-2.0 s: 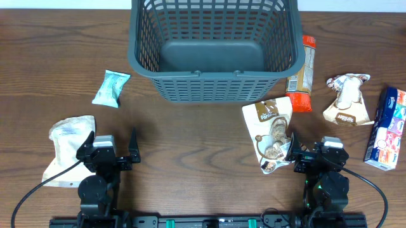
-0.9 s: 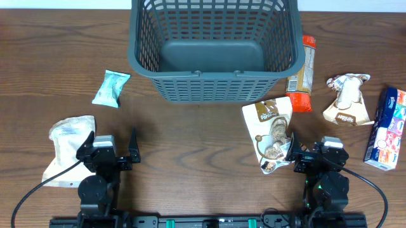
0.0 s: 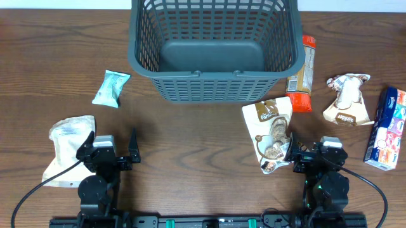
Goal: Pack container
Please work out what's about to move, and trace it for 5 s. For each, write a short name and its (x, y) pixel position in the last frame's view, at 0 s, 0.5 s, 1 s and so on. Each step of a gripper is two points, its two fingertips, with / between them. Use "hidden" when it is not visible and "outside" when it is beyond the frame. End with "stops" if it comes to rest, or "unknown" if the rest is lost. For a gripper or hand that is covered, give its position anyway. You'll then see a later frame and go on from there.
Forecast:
robot's right gripper: (294, 134)/(329, 138) (287, 131)/(320, 131) (284, 138)/(319, 139) (291, 133)/(328, 131) (277, 134)/(308, 131) (269, 125)/(297, 122) (261, 134)/(289, 130) (260, 143)/(287, 140) (267, 139)/(280, 138) (271, 137)/(273, 137) (275, 131)/(277, 131)

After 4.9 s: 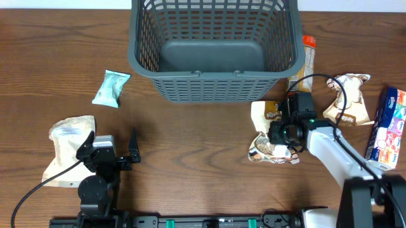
cream and brown mushroom pouch: (273, 133) (288, 127) (309, 107) (343, 57) (318, 28) (268, 14) (228, 34) (224, 54) (217, 62) stops
robot's right gripper: (272, 135)/(275, 135) (288, 122)/(291, 123) (307, 117)/(310, 118) (363, 57)/(366, 58) (323, 16)/(327, 14) (270, 2)/outside (229, 29)/(230, 26) (224, 64)/(226, 57) (220, 74)/(231, 47) outside (346, 12)/(385, 24)

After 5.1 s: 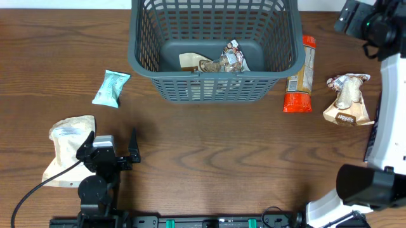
long orange pasta packet: (301, 74) (301, 74) (301, 74) (301, 74) (300, 74) (299, 73) (298, 70) (298, 67) (307, 52) (308, 35) (294, 10)
robot's right gripper: (343, 16)/(381, 28) (310, 46)/(340, 56) (299, 62)/(326, 71) (294, 71)/(321, 78) (292, 71)/(318, 78) (282, 71)/(308, 74) (284, 71)/(306, 73) (296, 70)/(298, 70) (299, 66)/(300, 66) (331, 16)/(333, 16) outside

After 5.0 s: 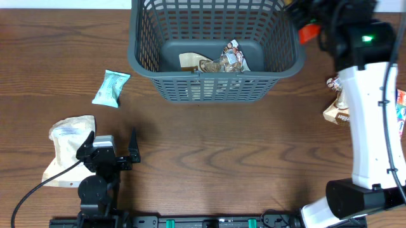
long orange pasta packet: (293, 9) (231, 22) (218, 48) (214, 66) (213, 80) stops
robot's right gripper: outside (229, 18)/(230, 15) (222, 52)/(222, 50) (216, 63)/(221, 42) (214, 16)/outside outside (395, 46)/outside (349, 81)/(378, 88) (338, 97)/(366, 102) (345, 95)/(376, 98) (336, 97)/(365, 102)

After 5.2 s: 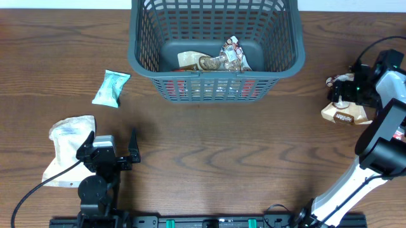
crumpled cream and brown pouch: (346, 99) (341, 98) (337, 94) (341, 72) (328, 23) (252, 32) (230, 48) (227, 60) (227, 64) stops
robot's right gripper: (331, 96)/(358, 100) (332, 95)/(344, 97) (330, 93)/(331, 93) (348, 64)/(348, 64) outside (247, 25)/(247, 25) (231, 50)/(231, 50) (226, 61)/(228, 55) (223, 64)/(232, 43) (262, 25)/(287, 2) (385, 58)/outside

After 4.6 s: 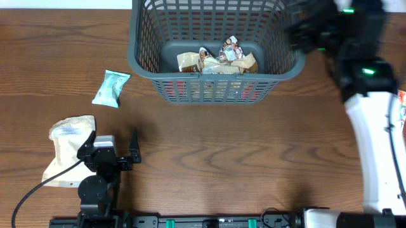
colourful Kleenex tissue multipack: (388, 129) (388, 129) (388, 129) (388, 129) (388, 129) (387, 129) (381, 121) (375, 78) (332, 27) (285, 20) (252, 34)
robot's right gripper: (291, 20)/(322, 3) (397, 72)/outside outside (386, 123)/outside (376, 124)/(403, 139) (372, 127)/(395, 138) (373, 126)/(381, 130) (352, 98)/(360, 100) outside (235, 13)/outside (227, 39)/(229, 27)

